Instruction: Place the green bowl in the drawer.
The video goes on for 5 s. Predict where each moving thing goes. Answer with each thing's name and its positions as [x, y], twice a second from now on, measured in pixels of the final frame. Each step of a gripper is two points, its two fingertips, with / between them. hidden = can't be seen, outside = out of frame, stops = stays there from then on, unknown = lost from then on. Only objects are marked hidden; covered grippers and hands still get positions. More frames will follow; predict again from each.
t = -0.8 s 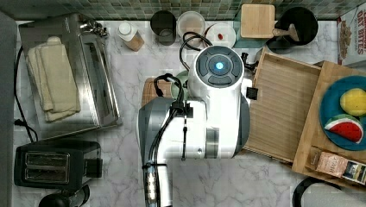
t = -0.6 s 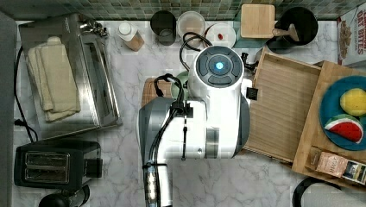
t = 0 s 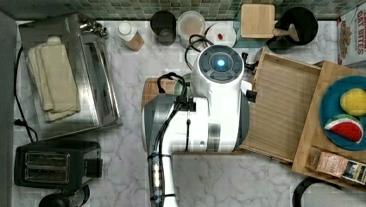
green bowl: [189, 88] [214, 85] [255, 97] [289, 104] [297, 97] [284, 100] [279, 108] [276, 113] stops
gripper: [207, 106]/[204, 102] [225, 101]/[224, 96] [261, 113]/[262, 108] [287, 121]/[289, 116] [291, 115]/[293, 111] [282, 116]/[283, 112] [279, 123]/[280, 119] [274, 129]/[275, 124] [274, 133]/[277, 120] [274, 139]/[280, 117] [275, 135]/[283, 113]

